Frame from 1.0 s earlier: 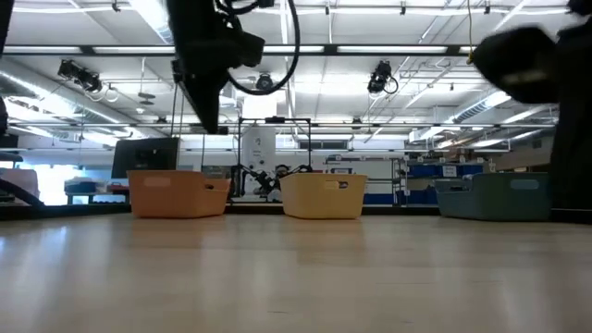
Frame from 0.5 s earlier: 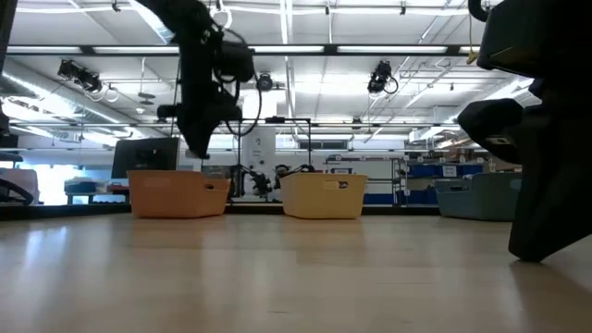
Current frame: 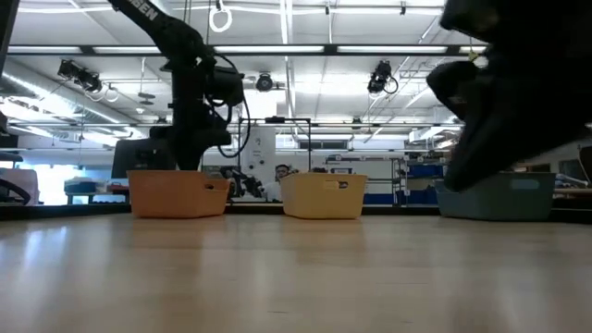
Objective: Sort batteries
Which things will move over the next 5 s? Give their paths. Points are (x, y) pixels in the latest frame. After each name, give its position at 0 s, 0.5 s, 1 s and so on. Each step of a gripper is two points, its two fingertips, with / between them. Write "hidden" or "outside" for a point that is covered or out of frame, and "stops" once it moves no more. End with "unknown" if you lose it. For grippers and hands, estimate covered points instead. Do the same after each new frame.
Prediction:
robot's left gripper: (187, 177)/(190, 178) (192, 202)/(196, 203) (196, 203)/(202, 205) (229, 177)/(234, 179) (244, 158)/(248, 158) (264, 173)/(265, 173) (266, 164)/(268, 164) (247, 121)/(248, 121) (219, 110)/(219, 109) (202, 105)/(202, 104) (187, 102)/(187, 101)
robot's right gripper: (450, 186)/(450, 186) (390, 107)/(390, 107) (362, 109)/(362, 109) (341, 141)/(341, 140) (337, 161)/(337, 161) (363, 169)/(363, 169) (361, 182)/(361, 182) (351, 153)/(351, 153) (367, 145)/(367, 145) (415, 119)/(415, 119) (445, 112)/(445, 112)

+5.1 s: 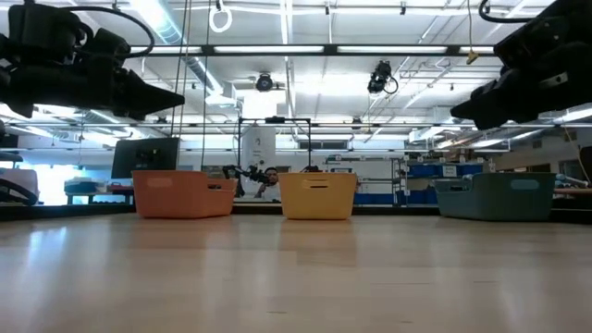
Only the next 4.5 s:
robot's left gripper: (185, 100)/(184, 100) (163, 78)/(162, 77) (159, 80)/(158, 79) (159, 76)/(158, 75) (163, 97)/(162, 96) (163, 98)/(163, 98) (164, 92)/(164, 91) stops
robot's right gripper: (451, 113)/(451, 113) (475, 97)/(475, 97) (471, 83)/(471, 83) (457, 101)/(457, 101) (451, 107)/(451, 107) stops

